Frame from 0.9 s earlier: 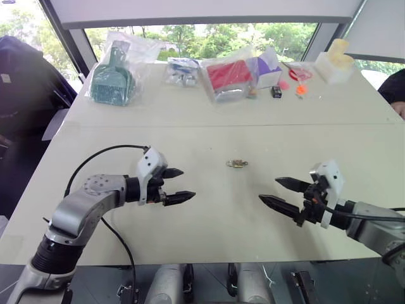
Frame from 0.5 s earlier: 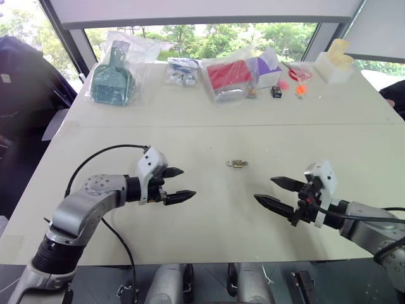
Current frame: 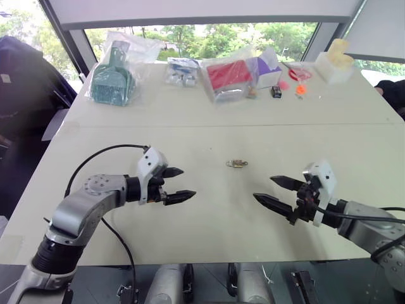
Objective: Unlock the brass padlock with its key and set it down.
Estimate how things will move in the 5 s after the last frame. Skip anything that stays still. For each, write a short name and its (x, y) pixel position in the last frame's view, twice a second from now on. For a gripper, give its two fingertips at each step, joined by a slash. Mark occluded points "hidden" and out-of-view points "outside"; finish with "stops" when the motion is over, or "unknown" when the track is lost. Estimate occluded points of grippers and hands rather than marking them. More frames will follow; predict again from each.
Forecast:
brass padlock: (235, 163) (238, 164) (239, 164) (240, 161) (239, 147) (237, 133) (237, 128) (239, 123) (238, 122) (244, 122) (253, 125)
small metal key: (245, 163) (248, 164) (250, 164) (250, 161) (249, 147) (248, 132) (249, 126) (250, 120) (248, 119) (258, 120) (269, 124)
left gripper: (184, 172)/(197, 193) (197, 154)/(206, 176) (235, 145)/(239, 167) (242, 155)/(246, 173) (243, 142)/(246, 156) (243, 129)/(246, 140) (245, 124)/(246, 134) (246, 117)/(248, 129) (245, 115)/(245, 126) (253, 116)/(252, 129) (264, 118)/(260, 133)
right gripper: (270, 177)/(252, 194) (273, 176)/(255, 191) (291, 177)/(268, 187) (291, 172)/(267, 180) (274, 151)/(260, 157) (257, 130)/(252, 133) (252, 121)/(250, 124) (251, 117)/(249, 120) (249, 115)/(247, 118) (262, 122)/(251, 122) (259, 121)/(254, 125)

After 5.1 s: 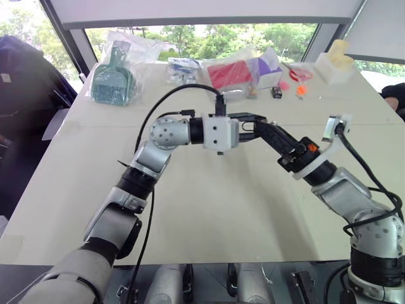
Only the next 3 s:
brass padlock: (254, 126) (253, 132) (256, 133) (257, 129) (253, 130) (252, 130) (243, 153)
small metal key: (271, 125) (270, 131) (272, 132) (272, 128) (268, 129) (268, 132) (254, 151)
left gripper: (266, 118)/(262, 134) (265, 117)/(263, 139) (244, 103)/(250, 132) (244, 105)/(249, 135) (249, 99)/(251, 129) (234, 101)/(240, 127) (202, 149)/(208, 171)
right gripper: (257, 120)/(254, 125) (256, 127)/(253, 130) (259, 128)/(257, 132) (259, 124)/(257, 128) (255, 126)/(253, 129) (255, 128)/(253, 131) (246, 149)/(244, 152)

